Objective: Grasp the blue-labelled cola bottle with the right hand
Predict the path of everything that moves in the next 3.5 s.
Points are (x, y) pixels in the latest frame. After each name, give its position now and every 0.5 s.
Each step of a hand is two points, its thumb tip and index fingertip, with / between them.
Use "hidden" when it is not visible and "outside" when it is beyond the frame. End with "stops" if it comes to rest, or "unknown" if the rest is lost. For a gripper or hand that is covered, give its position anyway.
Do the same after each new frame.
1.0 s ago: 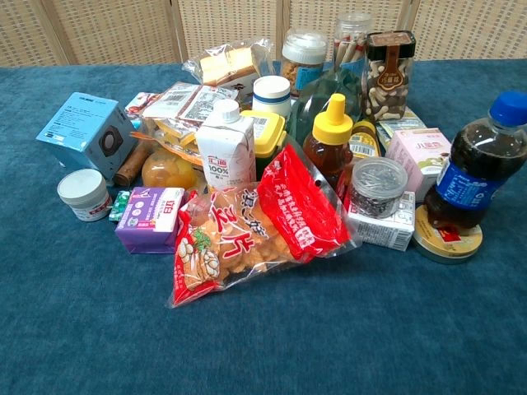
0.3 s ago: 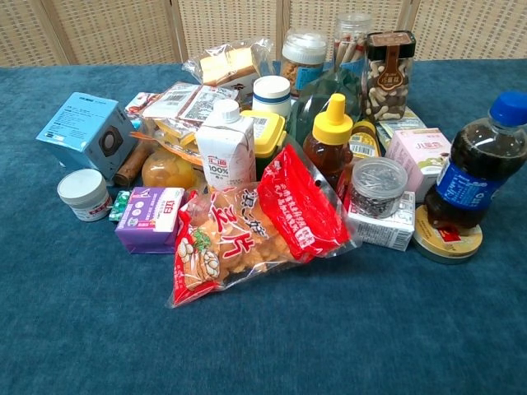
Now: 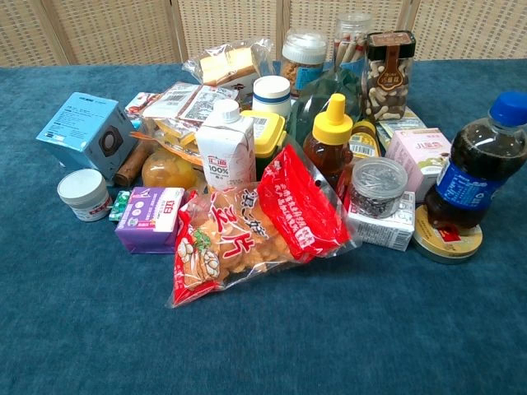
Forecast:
blue-labelled cola bottle: (477, 167) (477, 167) (477, 167) (477, 167) (477, 167) (478, 165) (496, 155) (520, 72)
right hand: outside outside outside (497, 202)/(490, 128) (474, 199)/(449, 121) (463, 197)/(446, 113) (484, 178)/(496, 109) outside

